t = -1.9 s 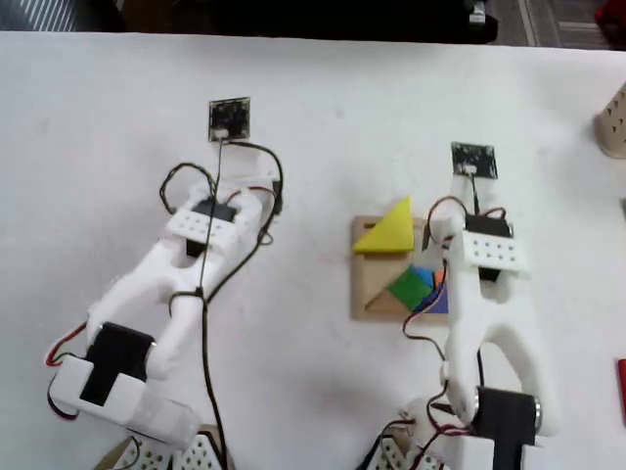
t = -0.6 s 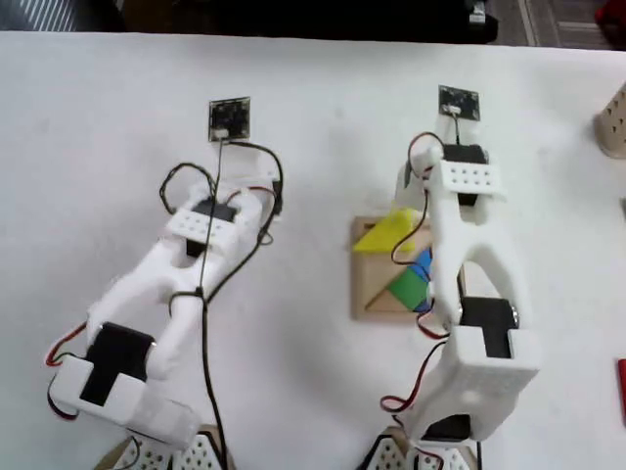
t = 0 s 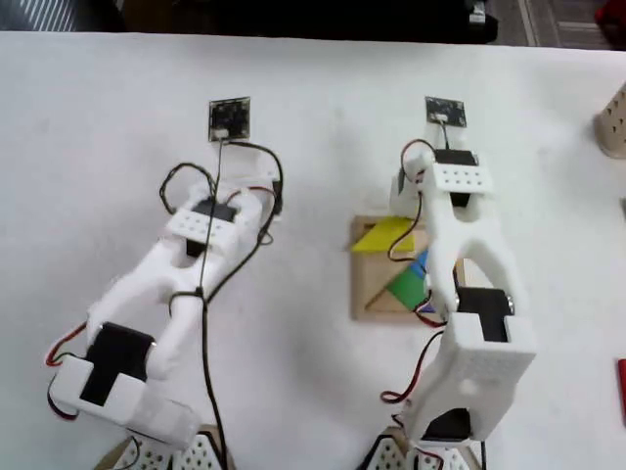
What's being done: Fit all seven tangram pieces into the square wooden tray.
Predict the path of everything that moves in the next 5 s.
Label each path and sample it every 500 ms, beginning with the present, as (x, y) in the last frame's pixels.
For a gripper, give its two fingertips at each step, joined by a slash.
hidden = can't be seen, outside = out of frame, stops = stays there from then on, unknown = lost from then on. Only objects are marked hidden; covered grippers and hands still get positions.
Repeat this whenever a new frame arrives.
yellow triangle piece: (389, 230) (389, 230) (392, 234) (399, 241) (405, 241) stops
left gripper: (252, 210)/(270, 212) (252, 210)/(270, 212) (252, 210)/(270, 212) (252, 210)/(270, 212) (252, 210)/(270, 212) (252, 210)/(270, 212) (252, 210)/(270, 214) (263, 223)/(281, 230) (267, 240)/(283, 247) (261, 247)/(277, 252) (261, 243)/(277, 248)
right gripper: (402, 214)/(415, 216) (407, 216)/(419, 219) (401, 217)/(414, 219) (411, 226)/(424, 229) (413, 233)/(426, 236) (422, 241)/(435, 244) (440, 261)/(453, 266) (455, 288)/(468, 293) (459, 302)/(471, 307) (469, 315)/(482, 320) (523, 357)/(533, 365)

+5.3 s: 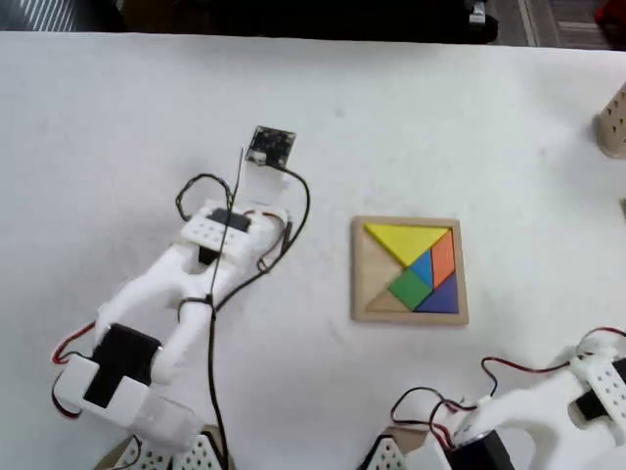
right gripper: (560, 384)/(567, 396) (583, 386)/(591, 398) outside outside outside outside outside outside outside outside outside

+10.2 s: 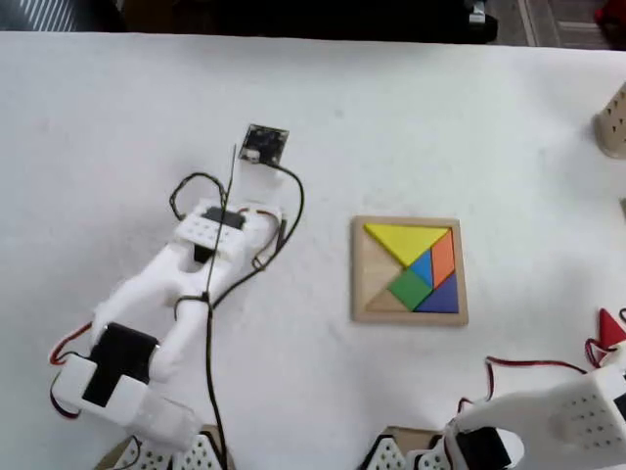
red triangle piece: (614, 347) (614, 347) (613, 350) (612, 355) (611, 360) (608, 364) (608, 364) (608, 364) (608, 364) hidden hidden

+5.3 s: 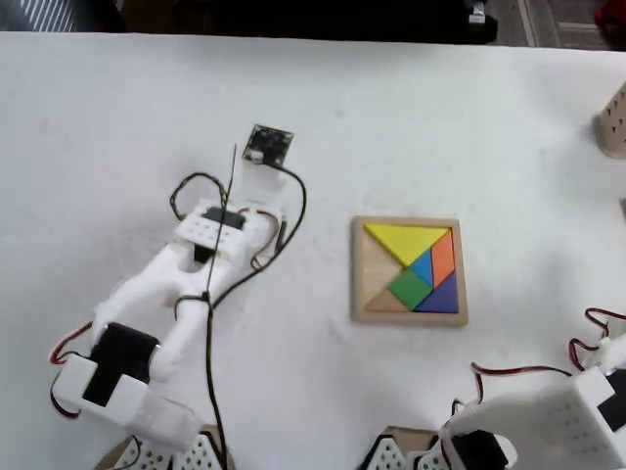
right gripper: (592, 359)/(622, 382) (591, 361)/(621, 382) (592, 359)/(621, 379) (596, 352)/(620, 371) (599, 363)/(622, 382) (602, 374)/(623, 392) (604, 385)/(624, 403) (604, 394)/(623, 412) (600, 386)/(621, 404) (595, 377)/(617, 395) (574, 364)/(599, 382)

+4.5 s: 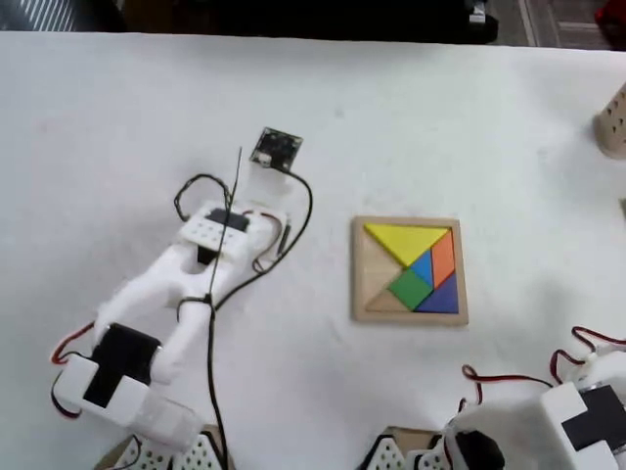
red triangle piece: hidden (590, 382) (509, 299) (410, 255) (393, 262) (403, 264) (403, 264) (403, 264) (398, 266) (379, 272) (379, 276)
left gripper: (260, 241)/(277, 248) (260, 241)/(277, 248) (242, 233)/(258, 239) stops
right gripper: (595, 377)/(617, 395) (574, 364)/(599, 382) (491, 297)/(522, 305) (389, 262)/(423, 262) (375, 270)/(407, 267) (391, 268)/(421, 269) (414, 266)/(436, 269) (424, 258)/(441, 263) (416, 259)/(433, 263) (398, 267)/(414, 269) (412, 268)/(428, 270)

